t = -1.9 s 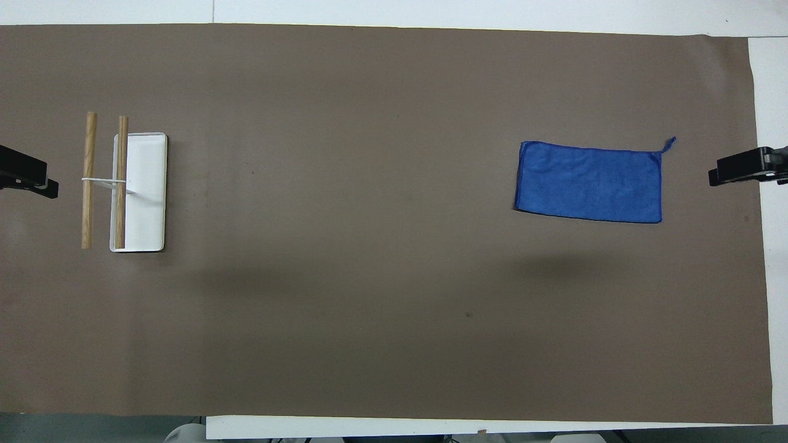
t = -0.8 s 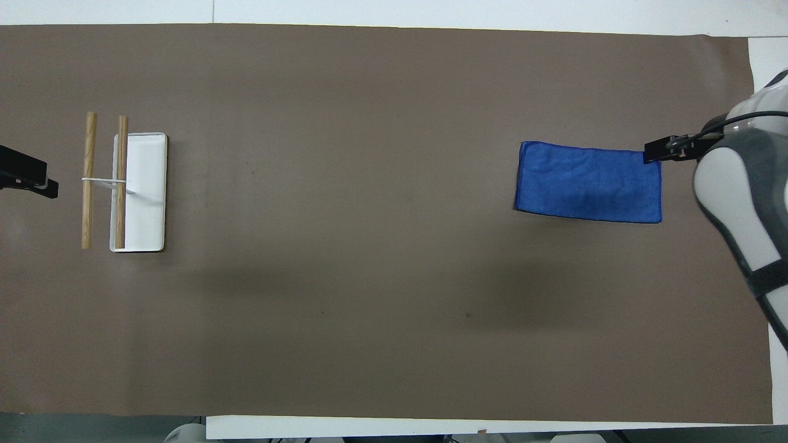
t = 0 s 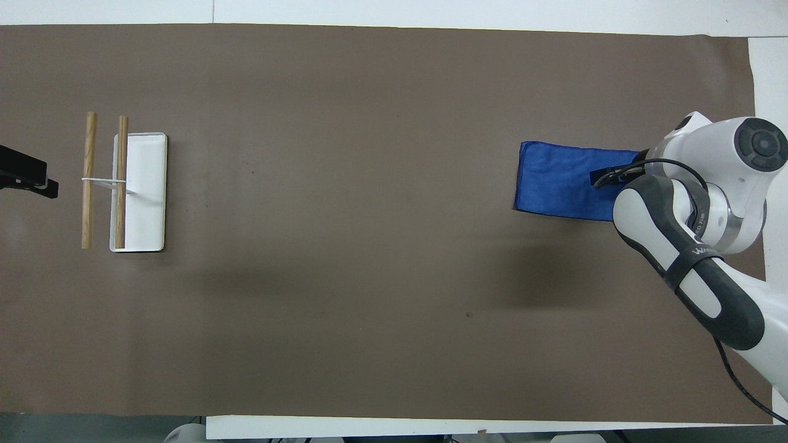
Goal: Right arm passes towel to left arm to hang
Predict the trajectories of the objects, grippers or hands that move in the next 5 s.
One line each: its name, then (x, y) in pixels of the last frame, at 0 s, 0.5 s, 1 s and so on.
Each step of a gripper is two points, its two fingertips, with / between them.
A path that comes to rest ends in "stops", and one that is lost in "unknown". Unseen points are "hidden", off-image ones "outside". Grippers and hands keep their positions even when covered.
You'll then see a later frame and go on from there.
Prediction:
blue towel: (589, 182) (589, 182) (589, 182) (590, 182) (578, 185) (512, 191) (367, 201) (243, 194) (226, 198) (222, 196) (217, 189)
robot's left gripper: (52, 192)/outside (52, 192)/outside (52, 192)/outside (52, 192)/outside (52, 192)/outside (52, 191)/outside (107, 165)/(69, 213) (169, 161)/(165, 218) (182, 171)/(182, 227) (198, 186)/(196, 241) (202, 186)/(204, 226)
robot's right gripper: (635, 176)/(593, 180) (632, 181)/(591, 185) (626, 182)/(595, 185) (619, 181)/(603, 182) (607, 185)/(604, 185) (534, 181)/(531, 180) (385, 180)/(383, 177) (268, 177)/(267, 174) (246, 177)/(246, 174) (245, 176)/(244, 173) (240, 168)/(240, 164)

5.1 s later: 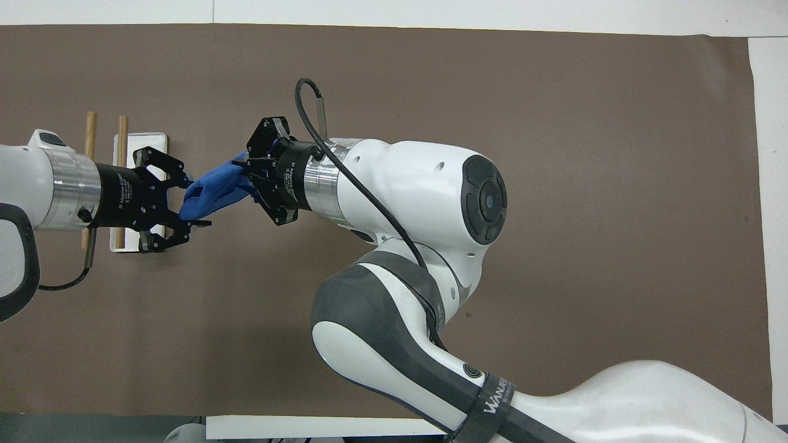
blue towel: (217, 188) (215, 186) (233, 196) (232, 172) (156, 197) (132, 179) (112, 149) (98, 146) (97, 153) (103, 162) (115, 166)
robot's left gripper: (203, 187)/(206, 221) (205, 201)/(205, 202) (204, 196)/(204, 198) (179, 164)/(180, 165) (123, 161)/(123, 162) (100, 147)/(100, 148) (51, 110)/(51, 112) (24, 110)/(24, 111) (18, 131)/(18, 132) (32, 175)/(32, 176) (31, 183)/(21, 190)
robot's right gripper: (240, 167)/(239, 163) (240, 166)/(239, 162) (243, 180)/(238, 147) (286, 198)/(253, 147) (445, 169)/(400, 155) (637, 174)/(583, 167) (741, 181)/(679, 175) stops

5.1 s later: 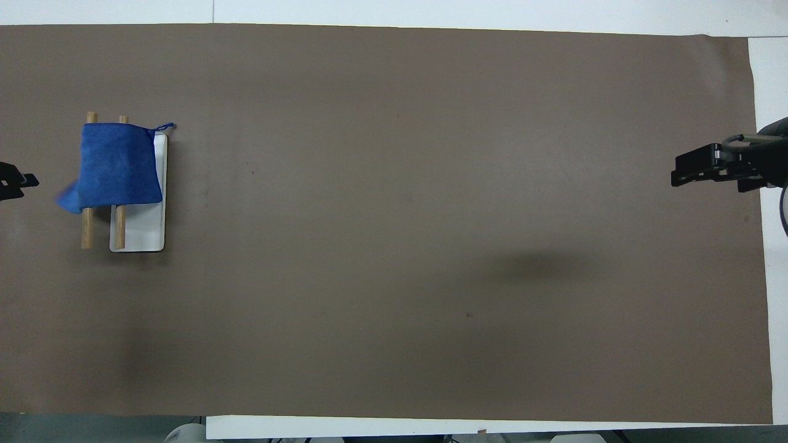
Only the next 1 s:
robot's left gripper: (32, 181)/(18, 192) (12, 173)/outside (22, 199)/outside

